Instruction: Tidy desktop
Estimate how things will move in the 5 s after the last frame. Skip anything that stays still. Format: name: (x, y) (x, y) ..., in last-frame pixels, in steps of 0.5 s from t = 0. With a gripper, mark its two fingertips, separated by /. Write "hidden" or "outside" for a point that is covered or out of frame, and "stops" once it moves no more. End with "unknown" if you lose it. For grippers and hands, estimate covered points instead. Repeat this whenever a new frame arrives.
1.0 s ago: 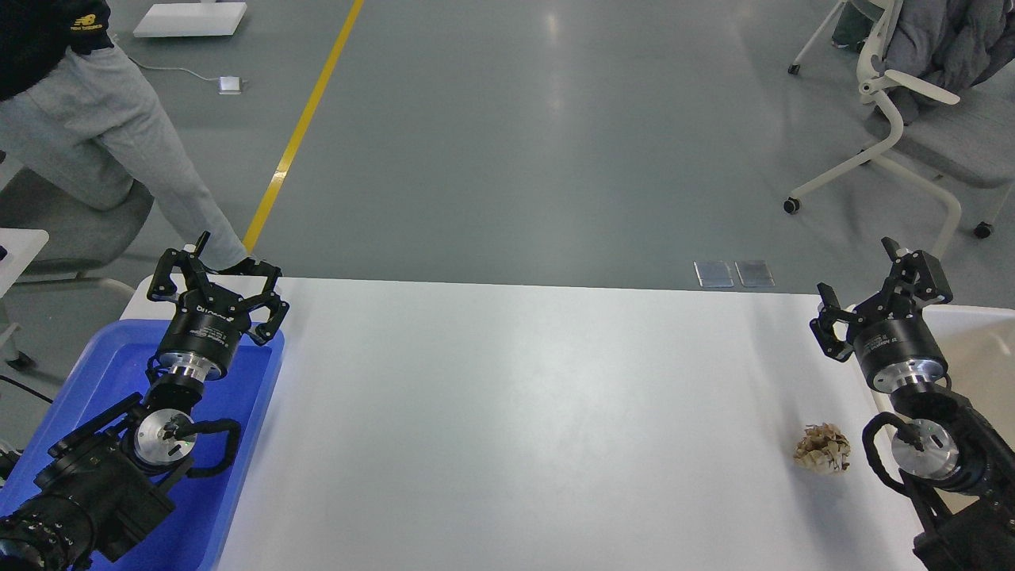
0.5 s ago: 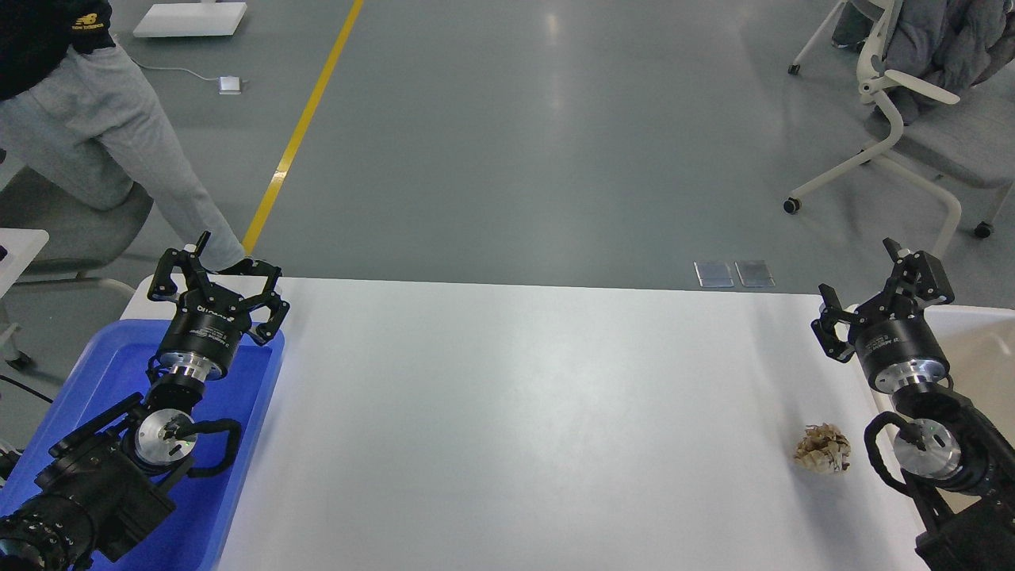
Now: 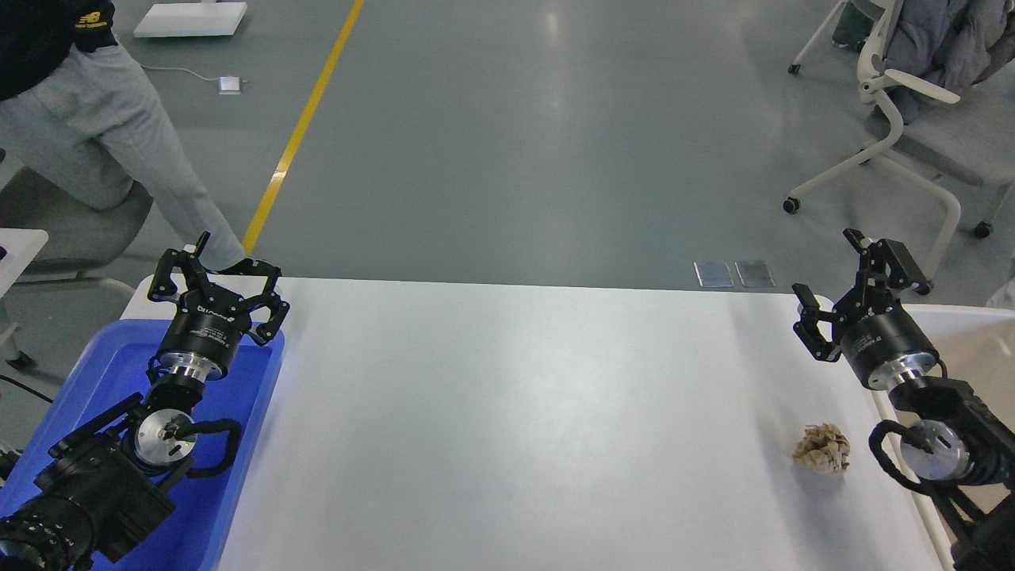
crumpled brown paper ball: (822, 449) (822, 449) (822, 449) (822, 449) (822, 449) (822, 449) (822, 449) (823, 451) (825, 450) (829, 409) (888, 319)
robot's right gripper: (857, 226)/(809, 274) (842, 252)/(832, 305) (798, 335)/(828, 371) (809, 373)/(859, 387) (792, 397)/(845, 402) (799, 410)/(852, 414) (790, 423)/(842, 428) (788, 425)/(817, 427) (809, 438)/(809, 438) (815, 393)/(815, 393) (876, 302)/(876, 302)

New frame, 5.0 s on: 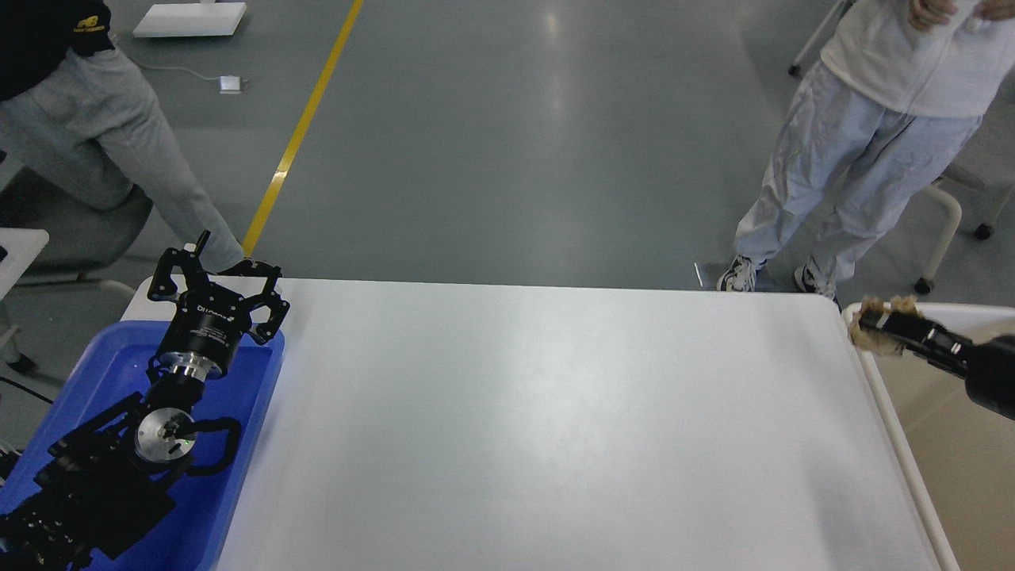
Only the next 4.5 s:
crumpled brown paper ball: (882, 325) (953, 292) (1001, 295) hidden (1012, 428) (1012, 423) (990, 425) (952, 436) hidden hidden
robot's right gripper: (872, 306)/(872, 306) (933, 247)/(933, 247) (1013, 266)/(1013, 266) outside outside outside outside outside outside (1005, 262)/(945, 308)

